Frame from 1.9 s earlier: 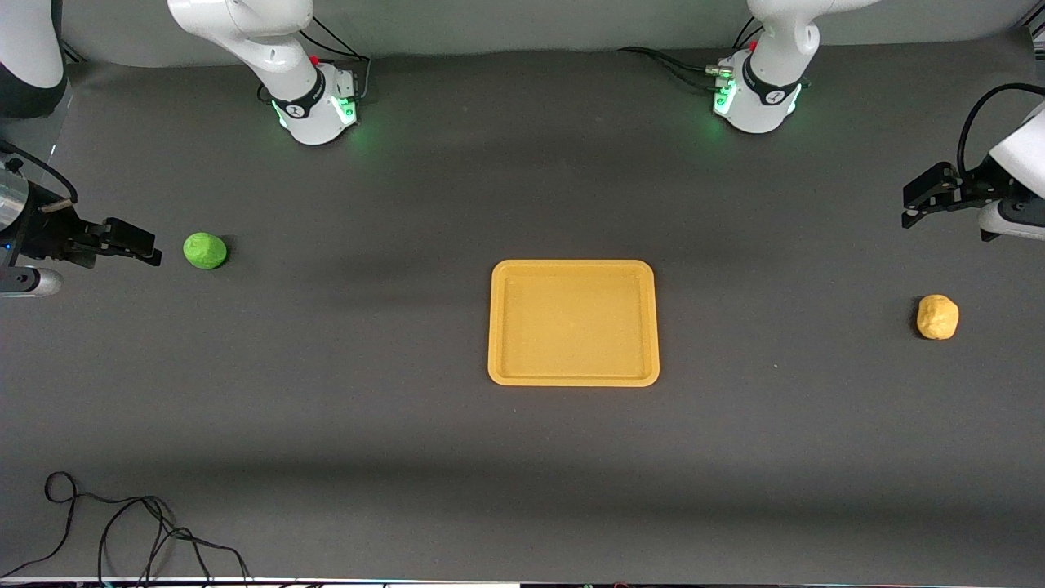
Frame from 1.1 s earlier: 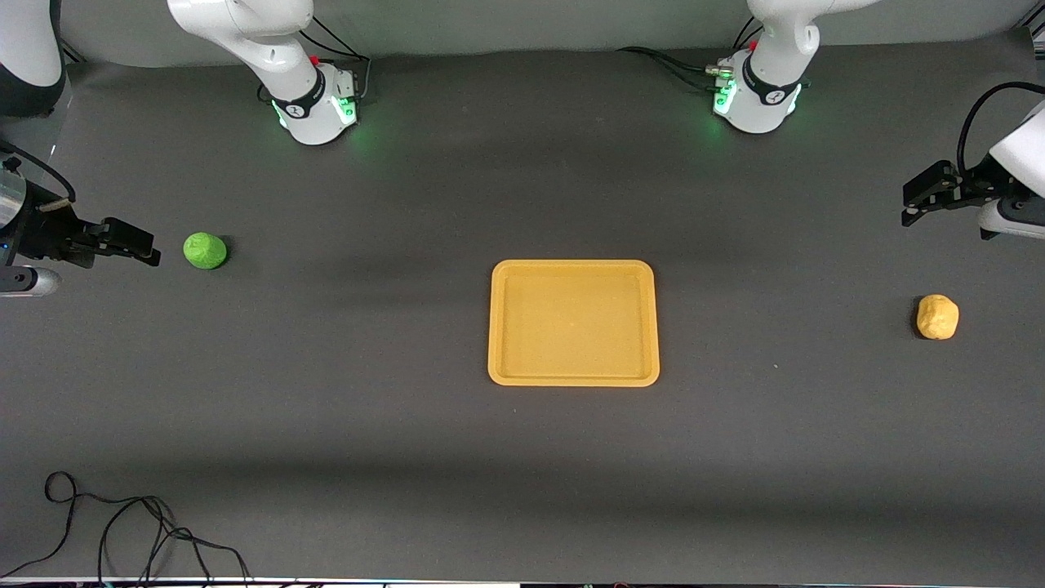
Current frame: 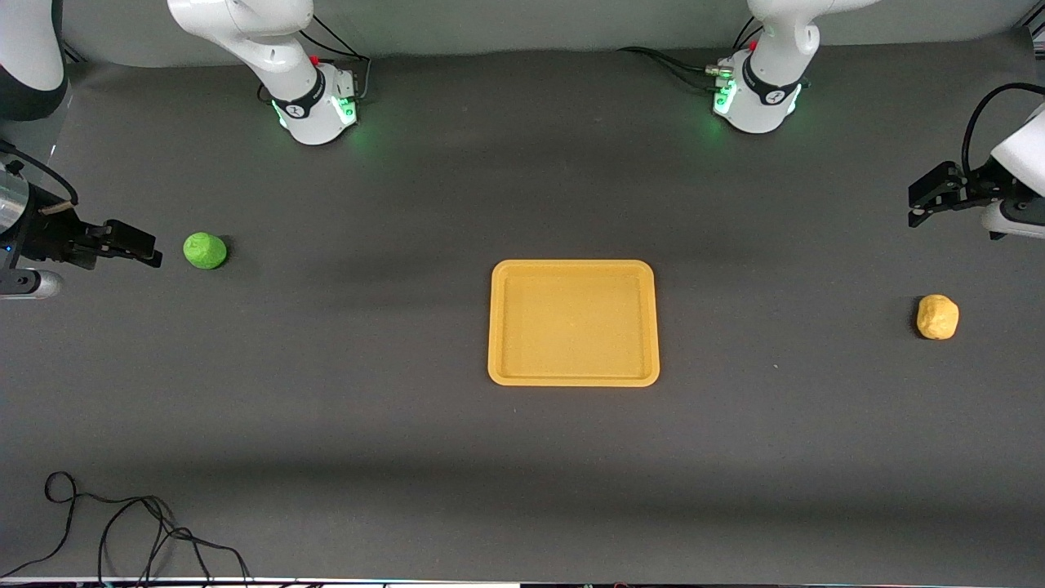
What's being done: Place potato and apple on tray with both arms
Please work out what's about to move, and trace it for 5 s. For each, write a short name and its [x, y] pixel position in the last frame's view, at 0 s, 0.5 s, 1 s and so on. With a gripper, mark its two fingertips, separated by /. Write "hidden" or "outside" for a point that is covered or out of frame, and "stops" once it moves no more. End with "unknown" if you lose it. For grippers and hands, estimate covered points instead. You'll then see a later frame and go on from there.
green apple: [204, 250] [204, 250] [204, 250] [204, 250] [204, 250] [204, 250] [204, 250] [203, 252] [201, 254] [153, 268] [99, 278]
yellow potato: [937, 317] [937, 317] [937, 317] [937, 317] [937, 317] [937, 317] [937, 317] [934, 317] [930, 317] [805, 323] [689, 323]
robot's left gripper: [914, 222]/[989, 233] [912, 222]/[987, 234] [909, 230]/[982, 242] [910, 230]/[984, 242] [922, 233]/[996, 243] [939, 289]/[1007, 300] [972, 318]/[1027, 338] [931, 310]/[973, 329] [921, 305]/[944, 313] [811, 327]/[839, 328] [653, 321]/[679, 316]
robot's right gripper: [97, 263]/[158, 261] [78, 268]/[138, 264] outside/[41, 232] [44, 196]/[92, 190] [94, 209]/[137, 202] [143, 233]/[184, 228] [164, 244]/[204, 241] [176, 243]/[215, 241] [189, 251]/[215, 250] [163, 270]/[193, 266] [71, 275]/[110, 267]

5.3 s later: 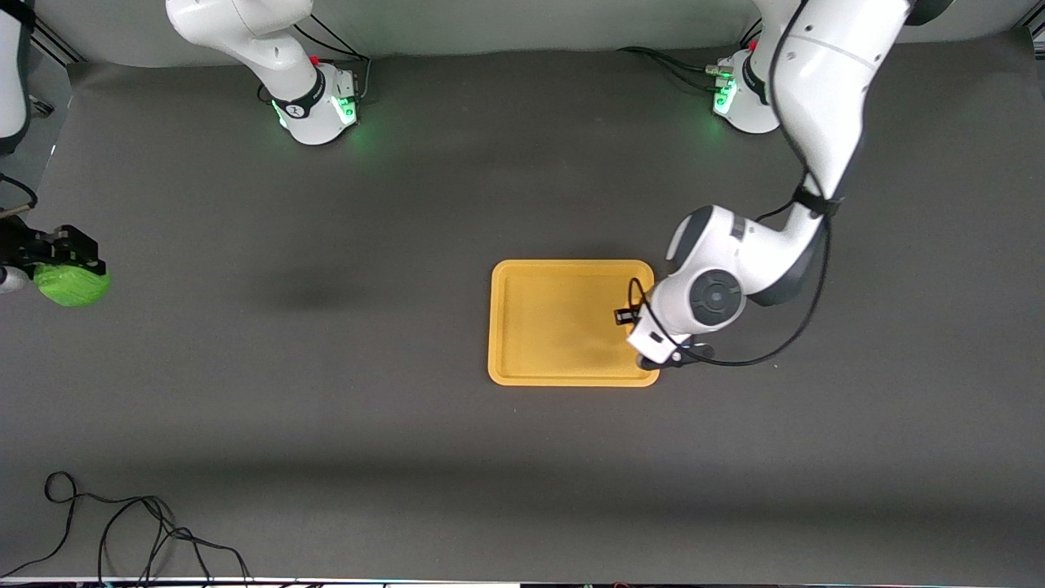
green apple: [72, 279] [135, 315] [163, 325] [179, 328] [197, 329] [300, 327] [480, 300] [553, 310] [566, 324] stops
robot's left gripper: [625, 316]/[651, 311] [614, 317]/[639, 313] [616, 318]/[644, 313] [614, 320]/[650, 314] [685, 328]/[735, 321] [849, 287]/[913, 294] [897, 264]/[965, 270] [895, 256]/[963, 263] stops
robot's right gripper: [60, 280]/[102, 270] [120, 315]/[165, 306] [154, 324]/[198, 316] [160, 324]/[205, 316] [168, 325]/[212, 317] [285, 322]/[327, 318] [477, 287]/[516, 292] [547, 304]/[580, 308] [552, 317]/[582, 321] [548, 321]/[581, 325] [541, 300]/[589, 306]

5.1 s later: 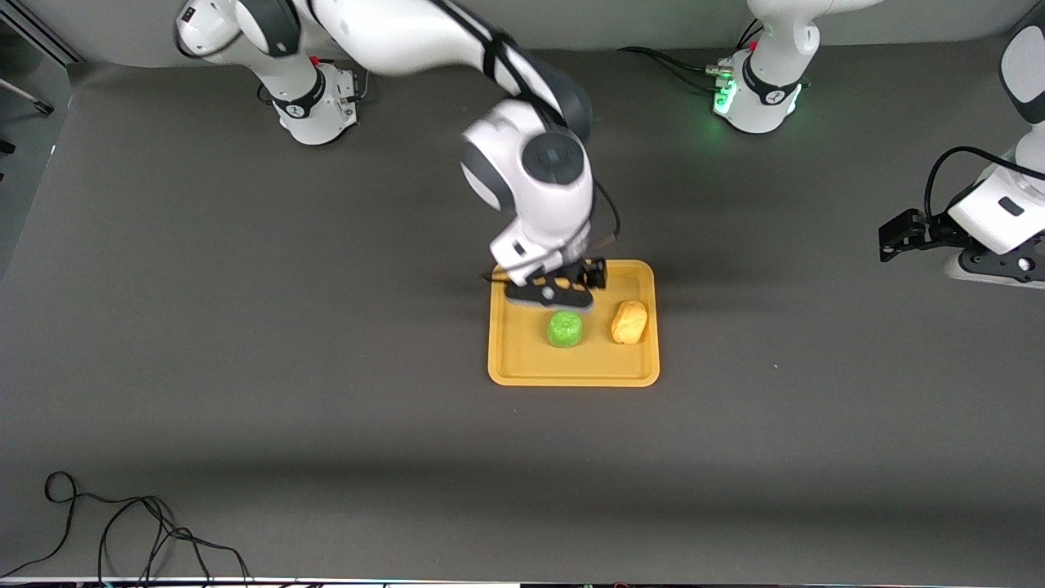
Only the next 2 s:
robot's left gripper: [885, 256]/[952, 264] [885, 257]/[952, 264] [884, 259]/[951, 267] [900, 256]/[967, 264] [903, 255]/[974, 263]
robot's right gripper: [532, 285]/[583, 292] [428, 245]/[487, 252] [244, 270]/[304, 270] [127, 269]/[185, 268] [94, 269]/[155, 267]

